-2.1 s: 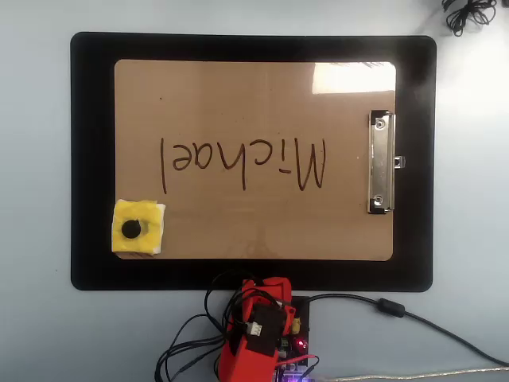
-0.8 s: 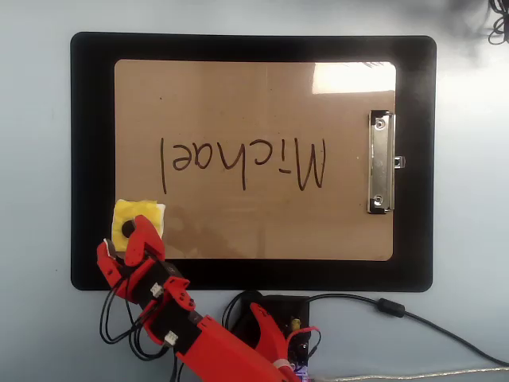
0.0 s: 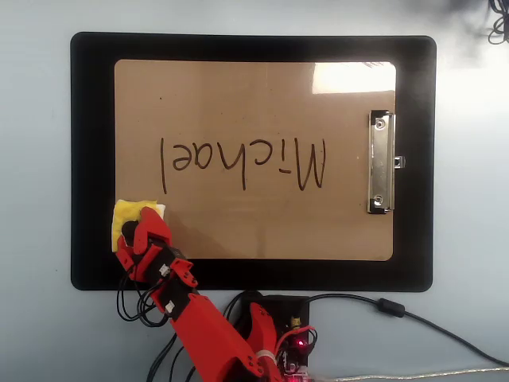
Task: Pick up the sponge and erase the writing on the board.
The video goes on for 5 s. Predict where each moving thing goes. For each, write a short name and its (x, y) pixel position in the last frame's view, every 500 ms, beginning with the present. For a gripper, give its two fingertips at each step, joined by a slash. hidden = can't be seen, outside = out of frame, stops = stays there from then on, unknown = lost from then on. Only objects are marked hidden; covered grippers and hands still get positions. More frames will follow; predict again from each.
yellow sponge with black knob: (138, 227) (141, 227) (181, 227) (264, 217) (332, 195) (327, 177) (321, 159) (315, 154) (307, 196) (311, 217) (312, 206)
red robot gripper: (122, 236)/(145, 208) (122, 228)/(140, 207) (166, 221)/(183, 209) (254, 198)/(273, 197) (328, 169)/(344, 174) (323, 152)/(338, 156) (318, 135)/(333, 138) (312, 130)/(327, 133) (304, 174)/(318, 178) (313, 195)/(326, 202) (315, 186)/(328, 192)

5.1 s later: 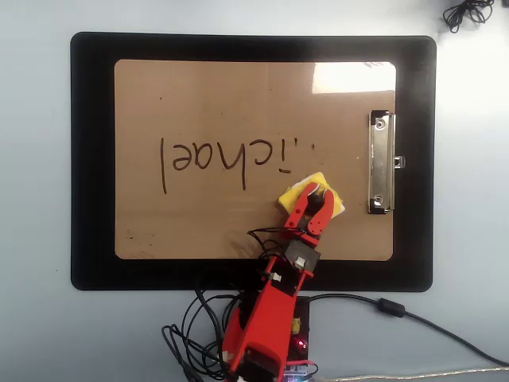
yellow sponge with black knob: (312, 204) (311, 161) (299, 166) (291, 141) (276, 141) (268, 147) (275, 163) (282, 179) (284, 188) (263, 165) (243, 142)
red robot gripper: (315, 184)/(328, 190) (313, 139)/(327, 145) (299, 144)/(313, 149) (288, 118)/(303, 122) (270, 118)/(285, 120) (261, 124)/(276, 125) (270, 141)/(285, 143) (279, 158)/(294, 161) (281, 167)/(296, 171) (258, 144)/(273, 145) (235, 121)/(250, 120)

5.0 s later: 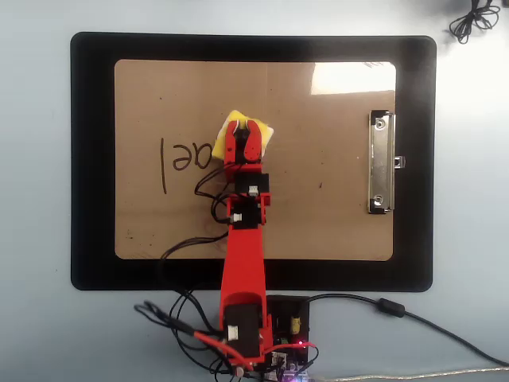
yellow sponge with black knob: (243, 142) (243, 204) (244, 228) (249, 207) (253, 185) (242, 154) (218, 139) (209, 158) (223, 193) (225, 177) (214, 172)
red robot gripper: (235, 121)/(250, 120) (234, 184)/(250, 183) (235, 207)/(251, 206) (241, 186)/(257, 186) (247, 164)/(263, 164) (235, 132)/(251, 132) (206, 118)/(222, 116) (196, 138)/(212, 135) (212, 174)/(228, 172) (214, 157)/(230, 155) (201, 153)/(217, 150)

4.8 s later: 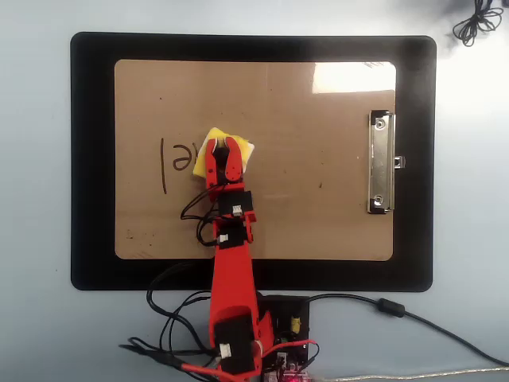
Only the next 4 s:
yellow sponge with black knob: (224, 158) (205, 181) (188, 173) (160, 157) (156, 178) (165, 218) (143, 241) (133, 230) (133, 227)
red robot gripper: (212, 139)/(227, 137) (191, 163)/(207, 159) (172, 157)/(187, 152) (142, 142)/(157, 134) (137, 163)/(152, 155) (146, 205)/(160, 196) (122, 227)/(137, 218) (112, 216)/(127, 207) (115, 215)/(149, 198)

